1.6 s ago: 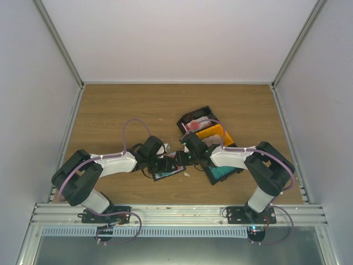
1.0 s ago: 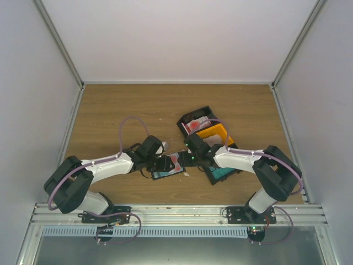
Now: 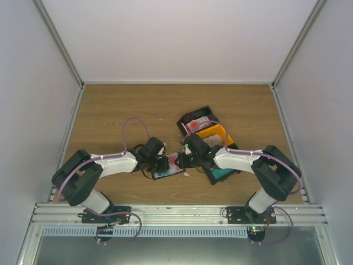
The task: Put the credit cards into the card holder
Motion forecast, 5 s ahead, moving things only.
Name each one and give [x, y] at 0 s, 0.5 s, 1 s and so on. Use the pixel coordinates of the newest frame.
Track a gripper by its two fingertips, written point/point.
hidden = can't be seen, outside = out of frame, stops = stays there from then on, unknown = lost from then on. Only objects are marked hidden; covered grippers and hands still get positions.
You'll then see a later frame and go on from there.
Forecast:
red and white credit card: [174, 162] [174, 162] [174, 162] [174, 162] [174, 162] [173, 161] [172, 160] [169, 159] [166, 160] [163, 162] [163, 163]
robot's left gripper: [167, 168]/[169, 168] [168, 168]/[168, 168] [168, 168]/[168, 168] [168, 168]/[168, 168] [168, 168]/[168, 168] [168, 168]/[168, 168] [165, 167]/[168, 167] [154, 157]/[160, 157] [146, 153]/[155, 152] [156, 154]/[167, 154] [161, 148]/[173, 151]
robot's right gripper: [175, 163]/[180, 162] [175, 164]/[180, 164] [175, 165]/[178, 165] [176, 165]/[180, 164] [176, 164]/[180, 164] [175, 164]/[177, 164] [173, 165]/[174, 165] [169, 162]/[174, 161] [156, 166]/[165, 162] [186, 140]/[199, 139] [216, 149]/[230, 152]

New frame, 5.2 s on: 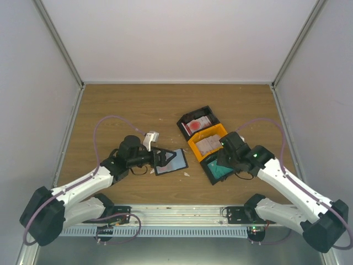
teal credit card: [217, 169] [217, 169] [214, 165] [211, 162] [210, 162] [210, 162] [210, 161] [207, 157] [201, 150] [190, 152] [185, 167]
black and orange three-bin card tray: [210, 144] [210, 144] [210, 140] stops
robot's left gripper: [164, 151]/[176, 154] [168, 156]/[179, 157] [174, 162]/[185, 163] [190, 164]/[197, 164] [197, 167]/[201, 167] [197, 169]/[201, 169] [197, 169]/[200, 169] [195, 169]/[199, 169] [189, 156]/[198, 158] [167, 147]/[180, 149] [157, 151]/[172, 151]
robot's right gripper: [219, 158]/[231, 160] [214, 166]/[224, 167] [211, 155]/[221, 156] [209, 156]/[219, 155] [209, 158]/[215, 158] [205, 158]/[210, 158] [203, 161]/[208, 161] [207, 161]/[208, 161] [209, 147]/[209, 147] [189, 147]/[190, 147] [185, 147]/[185, 147]

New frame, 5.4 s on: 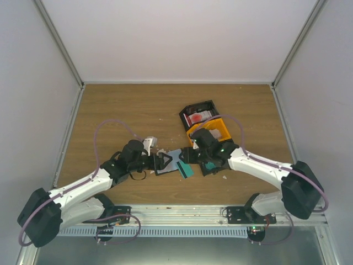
teal credit card: [185, 169] [185, 169] [186, 169] [186, 169] [185, 169] [184, 169] [184, 168] [183, 168] [178, 157] [175, 152] [174, 151]
robot's left gripper: [160, 158]/[172, 158] [167, 168]/[175, 167] [172, 164]/[177, 163] [176, 163]/[179, 163] [177, 161]/[180, 161] [177, 160]/[180, 160] [178, 162]/[181, 162] [180, 161]/[180, 161] [173, 150]/[174, 150] [169, 145]/[170, 145] [168, 144]/[169, 144]
robot's right gripper: [180, 157]/[188, 157] [185, 166]/[194, 165] [183, 165]/[192, 164] [183, 167]/[192, 166] [184, 168]/[191, 167] [183, 166]/[189, 166] [182, 166]/[189, 166] [183, 162]/[191, 162] [185, 152]/[195, 150] [179, 152]/[183, 149] [174, 152]/[176, 151]

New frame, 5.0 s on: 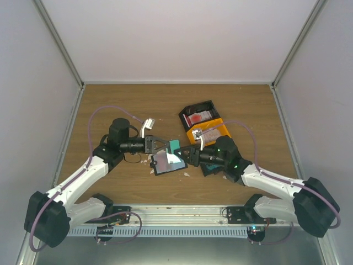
teal credit card: [174, 151] [174, 150] [173, 156] [172, 159] [173, 158] [173, 159] [169, 161] [165, 163] stops
robot's left gripper: [168, 144]/[169, 144] [156, 147]/[164, 146] [149, 165]/[157, 162] [149, 166]/[156, 164] [149, 166]/[155, 164] [149, 166]/[155, 164] [151, 166]/[156, 165] [150, 166]/[156, 164] [150, 168]/[156, 166] [153, 171]/[158, 169] [153, 171]/[158, 169]
robot's right gripper: [174, 152]/[176, 151] [176, 150]/[176, 150] [175, 155]/[175, 155] [171, 158]/[171, 158] [173, 157]/[173, 157] [172, 159]/[173, 159] [170, 159]/[170, 159] [164, 162]/[165, 163] [159, 162]/[166, 162] [157, 164]/[166, 163] [162, 164]/[171, 162]

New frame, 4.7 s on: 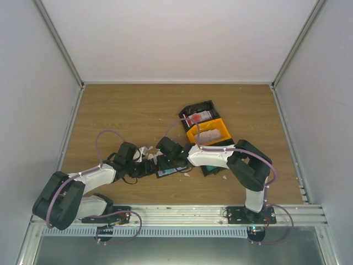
robot's left gripper: [153, 171]/[158, 169] [153, 171]/[158, 169] [154, 171]/[158, 170] [155, 171]/[159, 170] [149, 153]/[160, 152] [160, 140]/[173, 136] [166, 141]/[179, 136] [159, 141]/[173, 136] [150, 148]/[164, 142] [146, 147]/[161, 142] [145, 147]/[160, 143]
robot's right gripper: [158, 164]/[169, 162] [161, 165]/[174, 162] [162, 166]/[171, 163] [160, 166]/[171, 162] [181, 136]/[194, 134] [201, 129]/[213, 129] [195, 121]/[207, 120] [179, 118]/[193, 114] [177, 123]/[191, 118] [175, 126]/[188, 121] [174, 128]/[186, 123]

